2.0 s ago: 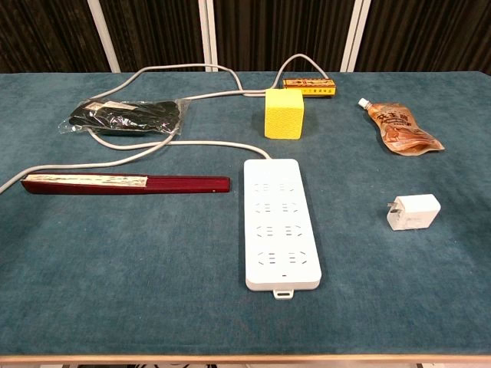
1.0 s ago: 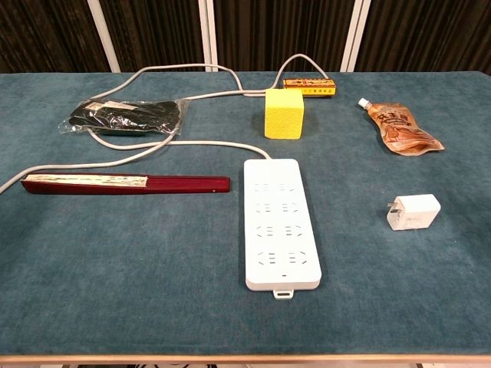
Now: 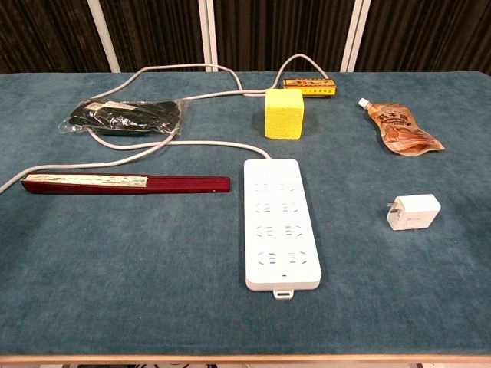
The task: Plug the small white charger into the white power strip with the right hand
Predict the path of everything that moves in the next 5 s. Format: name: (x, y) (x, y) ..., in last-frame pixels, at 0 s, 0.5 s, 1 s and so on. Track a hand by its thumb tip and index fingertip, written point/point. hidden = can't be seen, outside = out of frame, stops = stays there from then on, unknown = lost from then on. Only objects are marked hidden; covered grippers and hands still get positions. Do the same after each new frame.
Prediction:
small white charger: (414, 212) (414, 212) (414, 212) (414, 212) (414, 212) (410, 212) (401, 214) (389, 211) stops
black five-fingered robot hand: outside outside (489, 257)/(467, 196) (489, 262)/(455, 201) (489, 269)/(443, 208) (486, 273)/(435, 211) (477, 278)/(422, 214) (463, 271)/(405, 207) (453, 260)/(398, 196) (439, 227)/(396, 164) (406, 224)/(387, 179)

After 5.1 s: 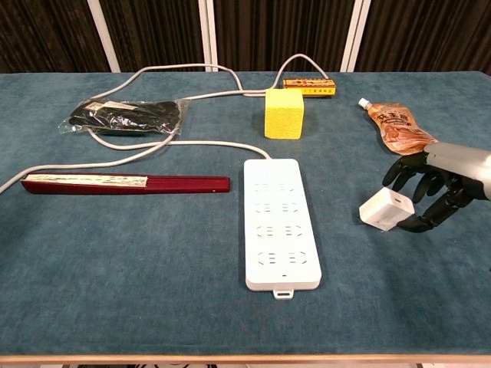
small white charger: (387, 209) (387, 209) (386, 209) (384, 208) (381, 207) (370, 198) (351, 184) (316, 164) (297, 151) (295, 151) (298, 157)
black five-fingered robot hand: (398, 225)/(384, 184) (392, 219)/(386, 192) (379, 219)/(375, 194) (380, 213)/(379, 191) (375, 211)/(374, 188) (365, 203)/(361, 179) (347, 190)/(341, 165) (311, 169)/(306, 144) (291, 156)/(288, 131) (290, 157)/(286, 132) (293, 163)/(288, 139)

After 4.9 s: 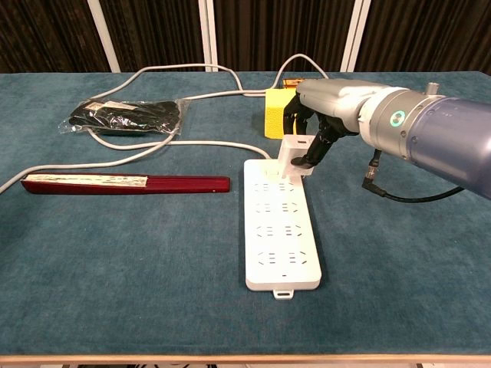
small white charger: (297, 156) (303, 161) (303, 163) (300, 166) (299, 166) (298, 168) (296, 170) (293, 172) stops
black five-fingered robot hand: (292, 162)/(287, 137) (297, 168)/(293, 144) (297, 169)/(293, 145) (293, 172)/(290, 148) (292, 173)/(289, 149) (291, 174)/(288, 151) (289, 176)/(286, 152) (286, 178)/(283, 155) (285, 180)/(282, 157) stops

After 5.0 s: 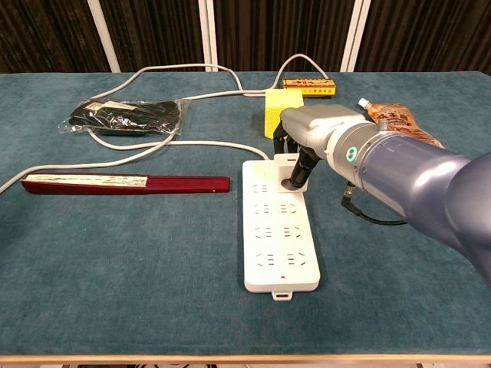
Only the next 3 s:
small white charger: (292, 173) (292, 176) (290, 177) (294, 183) (304, 182) stops
white power strip: (278, 228) (278, 228) (275, 231) (278, 238) (292, 238) stops
black five-fingered robot hand: (282, 183)/(279, 158) (283, 188)/(279, 161) (280, 191)/(277, 163) (285, 196)/(277, 164) (302, 202)/(278, 148) (308, 169)/(292, 97) (389, 124)/(366, 32)

